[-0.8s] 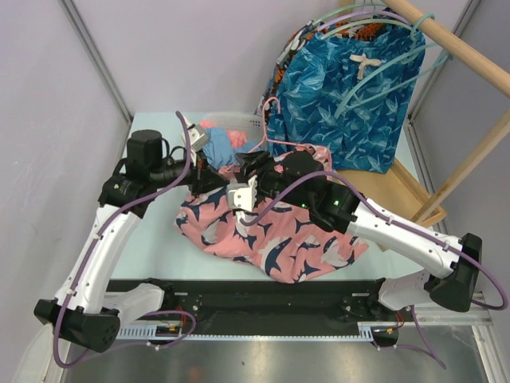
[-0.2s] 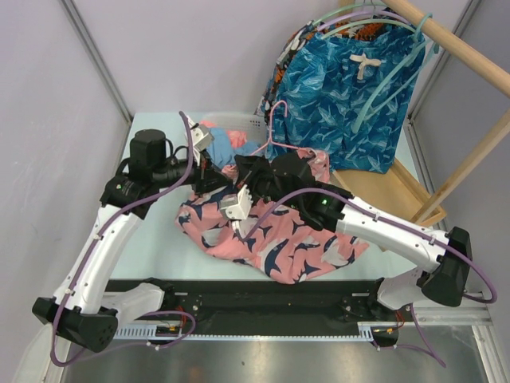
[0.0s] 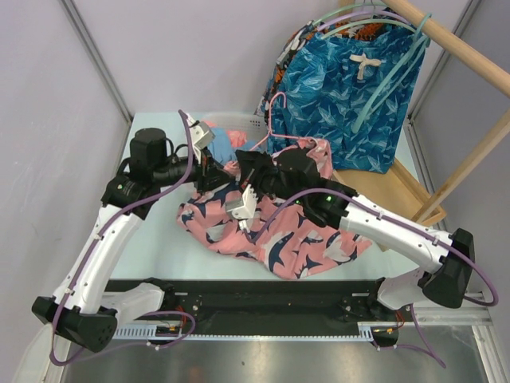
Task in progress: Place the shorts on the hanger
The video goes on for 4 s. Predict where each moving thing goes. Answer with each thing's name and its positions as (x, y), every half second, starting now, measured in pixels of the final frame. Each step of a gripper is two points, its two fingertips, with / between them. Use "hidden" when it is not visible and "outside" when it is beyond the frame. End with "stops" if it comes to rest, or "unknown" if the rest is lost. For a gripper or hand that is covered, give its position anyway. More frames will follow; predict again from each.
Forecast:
pink shark-print shorts: (277, 217) (289, 180) (304, 151) (318, 132) (328, 127) (333, 133) stops
pink wire hanger: (276, 138) (296, 100) (329, 62) (357, 37) (373, 33) (377, 44) stops
teal plastic hanger: (394, 77) (395, 77) (398, 75) (397, 72) (396, 67) (411, 64) (405, 70) (405, 74) (398, 77)
robot's left gripper: (234, 175)/(236, 178) (234, 153)/(247, 178) (231, 157)/(243, 182) (227, 162)/(239, 187) (227, 164)/(239, 190) (228, 165)/(239, 191) (226, 167)/(238, 190) (218, 165)/(233, 181) (196, 176)/(213, 182)
robot's right gripper: (237, 152)/(237, 152) (261, 112)/(261, 112) (294, 68)/(294, 68) (322, 37)/(322, 37) (336, 34)/(336, 34) (340, 52)/(340, 52) (331, 72)/(328, 56) (304, 106)/(302, 81) (271, 200)/(274, 165)

